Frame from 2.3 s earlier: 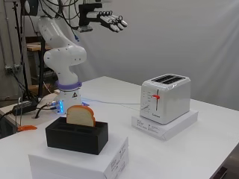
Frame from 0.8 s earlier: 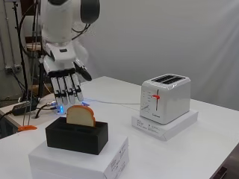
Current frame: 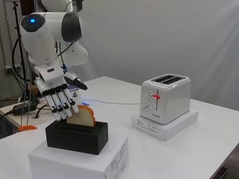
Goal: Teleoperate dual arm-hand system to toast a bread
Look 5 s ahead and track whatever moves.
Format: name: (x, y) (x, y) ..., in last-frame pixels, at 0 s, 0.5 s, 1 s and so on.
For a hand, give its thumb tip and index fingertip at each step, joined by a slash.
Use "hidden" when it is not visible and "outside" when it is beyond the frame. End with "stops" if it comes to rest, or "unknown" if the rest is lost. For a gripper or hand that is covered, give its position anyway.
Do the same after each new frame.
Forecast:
slice of bread: (81, 120) (84, 119) (92, 97) (139, 47) (170, 23) (170, 42) (170, 61) (172, 72) (173, 80) stops
five-fingered robot hand: (86, 88)/(77, 111) (92, 103)/(92, 121) (93, 82)/(95, 83) (134, 34)/(139, 33) (162, 12)/(171, 11) (164, 34)/(174, 34) (166, 55)/(177, 57) (168, 66)/(181, 69) (172, 67)/(187, 68) (159, 83)/(168, 91) (157, 92)/(169, 101)

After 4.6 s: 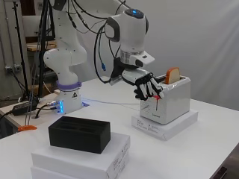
five-fingered robot hand: (156, 88)/(163, 97) (157, 93)/(171, 102) (155, 95)/(166, 101) (157, 95)/(169, 102) (159, 95)/(173, 103) (162, 87)/(175, 95) (159, 99)/(174, 109) (160, 98)/(174, 107) (156, 102)/(169, 110) (162, 99)/(177, 109) (160, 98)/(174, 108)

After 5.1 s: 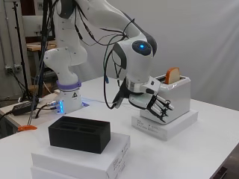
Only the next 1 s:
slice of bread: (173, 81) (174, 85) (174, 89)
five-fingered robot hand: (159, 98)/(173, 108) (159, 103)/(173, 112) (161, 107)/(175, 113)

